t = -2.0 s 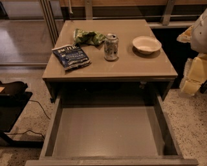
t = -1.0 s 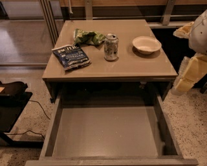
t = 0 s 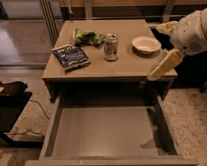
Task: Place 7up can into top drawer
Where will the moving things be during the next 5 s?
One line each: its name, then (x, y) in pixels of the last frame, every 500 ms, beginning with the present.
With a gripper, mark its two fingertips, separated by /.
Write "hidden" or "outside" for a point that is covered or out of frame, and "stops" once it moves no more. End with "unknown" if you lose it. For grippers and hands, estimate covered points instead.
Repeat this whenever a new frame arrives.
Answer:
silver 7up can: (111, 47) (111, 47) (111, 47) (111, 47) (111, 47) (111, 47) (111, 47) (110, 48) (109, 48) (108, 48) (106, 48)
robot gripper: (150, 78)/(156, 28) (144, 77)/(152, 29) (138, 76)/(148, 31) (127, 74)/(137, 37) (120, 70)/(130, 37) (114, 63)/(125, 32) (109, 61)/(123, 33) (106, 58)/(118, 35) (103, 54)/(113, 37) (100, 52)/(109, 38) (99, 51)/(107, 38)

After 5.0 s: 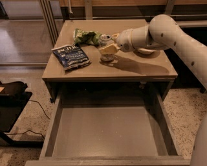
silver 7up can: (106, 48) (114, 49) (121, 50) (130, 55) (135, 71) (135, 87) (133, 98) (132, 104) (130, 108) (126, 110) (123, 113)
robot gripper: (99, 51)/(107, 38) (106, 52)/(115, 39) (113, 54)/(122, 39) (120, 59)/(131, 43) (125, 76)/(136, 58) (125, 92)/(136, 74) (124, 102)/(134, 85) (123, 107)/(133, 92) (121, 111)/(130, 96) (118, 114)/(127, 99) (116, 118)/(124, 102)

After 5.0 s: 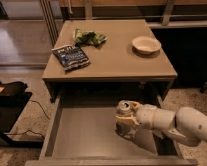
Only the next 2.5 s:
robot gripper: (116, 118)/(124, 102) (114, 118)/(122, 104) (113, 119)/(121, 105) (111, 121)/(121, 105) (110, 125)/(125, 102) (109, 130)/(130, 99)

